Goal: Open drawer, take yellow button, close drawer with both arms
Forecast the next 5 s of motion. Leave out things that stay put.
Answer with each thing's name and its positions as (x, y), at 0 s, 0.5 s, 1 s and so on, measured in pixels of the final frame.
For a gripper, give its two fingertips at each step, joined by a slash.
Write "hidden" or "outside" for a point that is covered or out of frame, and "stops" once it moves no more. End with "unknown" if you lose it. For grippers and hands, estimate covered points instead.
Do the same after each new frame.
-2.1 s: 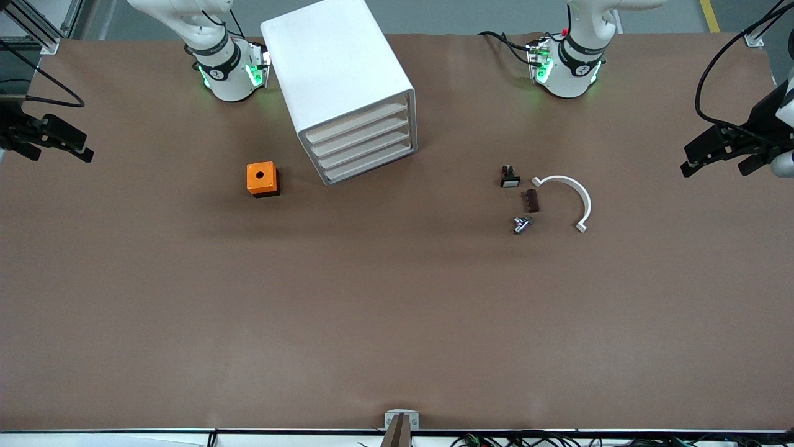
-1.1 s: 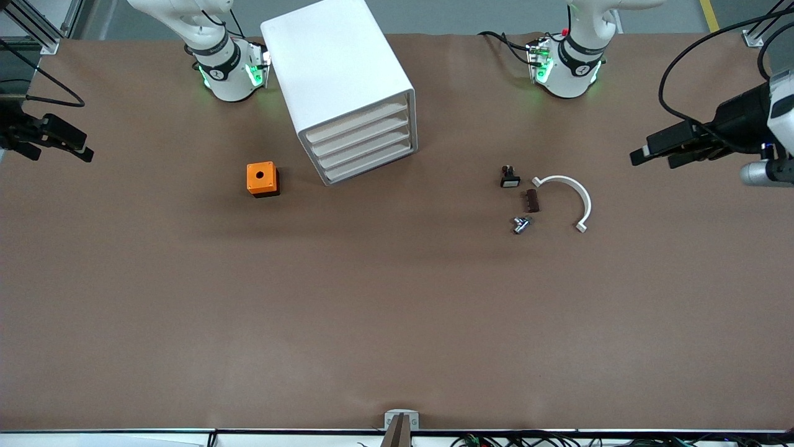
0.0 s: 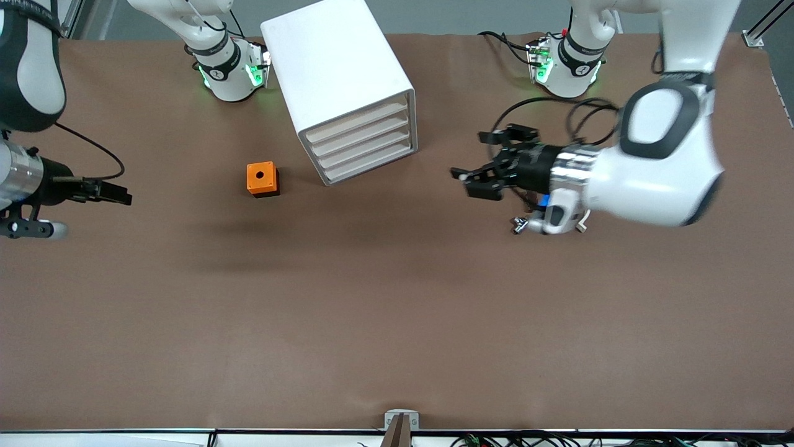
white top drawer: (340, 84) (340, 84) (340, 84) (340, 84) (340, 84) (340, 84) (340, 84) (340, 84) (340, 84) (344, 93) (354, 113)
robot's left gripper: (452, 171)/(477, 138) (419, 183)/(436, 144) (422, 175)/(429, 142) (421, 154)/(423, 131) (410, 139)/(410, 126) (400, 129)/(399, 117) (392, 119)/(392, 106) (387, 109)/(387, 99) (386, 103)/(386, 100) (388, 106)/(388, 104) (402, 129)/(402, 127)
robot's right gripper: (86, 198)/(128, 200) (81, 202)/(122, 206) (98, 197)/(137, 209) (121, 194)/(158, 211) (136, 191)/(172, 211) (146, 189)/(181, 211) (158, 187)/(193, 210) (167, 186)/(201, 210) (175, 184)/(209, 208) (232, 170)/(264, 196) (287, 155)/(317, 181)

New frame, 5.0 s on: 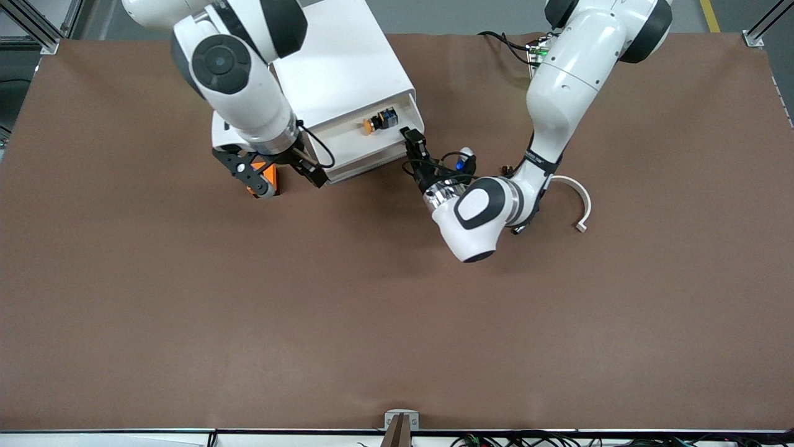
white top drawer: (354, 113) (366, 138) (370, 145) (370, 145) (370, 145) (370, 145) (370, 145) (370, 145) (370, 145) (361, 127) (340, 84)
yellow button with black body: (380, 122) (393, 145) (397, 153) (397, 154) (398, 157) (340, 174) (273, 193) (229, 228) (190, 266) (169, 288) (174, 289)
robot's left gripper: (402, 129)/(402, 127) (415, 152)/(415, 149) (420, 161)/(420, 156) (427, 192)/(430, 169) (435, 226)/(448, 191) (438, 246)/(456, 211) (441, 256)/(465, 227) (415, 248)/(445, 226) (385, 221)/(417, 202) (363, 192)/(394, 175) (344, 162)/(375, 148)
robot's right gripper: (287, 155)/(317, 181) (334, 143)/(361, 169) (364, 138)/(388, 165) (386, 140)/(407, 166) (396, 150)/(406, 163) (395, 149)/(404, 159) (289, 178)/(301, 187) (157, 238)/(171, 242) (161, 277)/(173, 279) (166, 284)/(178, 285) (151, 286)/(182, 288)

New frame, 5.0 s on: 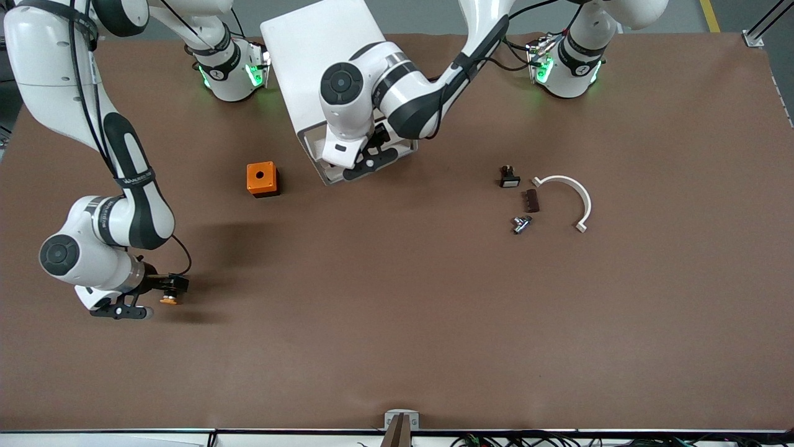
robot's left gripper: (344, 162)/(375, 148) (335, 145)/(366, 131) (336, 145)/(366, 130) (349, 174)/(378, 155) (387, 173)/(423, 151) (516, 145)/(556, 125) (610, 148)/(648, 132) (642, 158)/(682, 145) (654, 179)/(695, 168) (671, 204)/(716, 194) (679, 208)/(724, 201)
robot's right gripper: (151, 286)/(182, 288) (114, 261)/(152, 263) (91, 216)/(135, 218) (70, 200)/(117, 202) (53, 198)/(102, 201) (53, 190)/(100, 193) (46, 161)/(92, 163) (62, 159)/(110, 158) (51, 161)/(99, 162) stops

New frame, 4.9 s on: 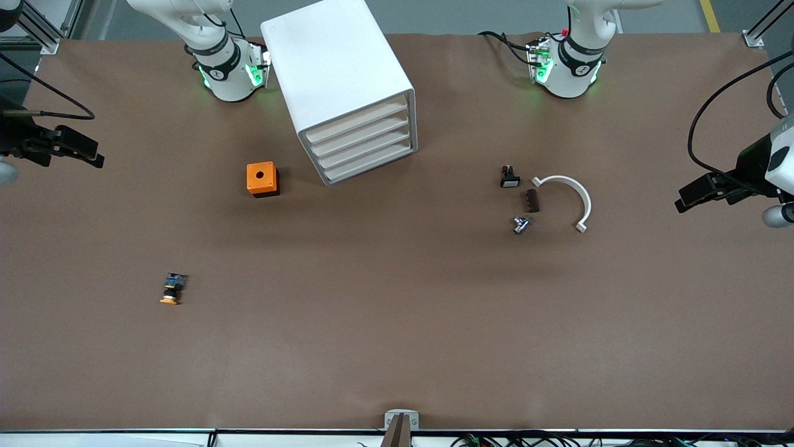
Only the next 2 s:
robot's left gripper: (679, 208)/(724, 201) (680, 196)/(726, 191) (684, 189)/(733, 185) (690, 177)/(740, 173) (692, 178)/(742, 174)

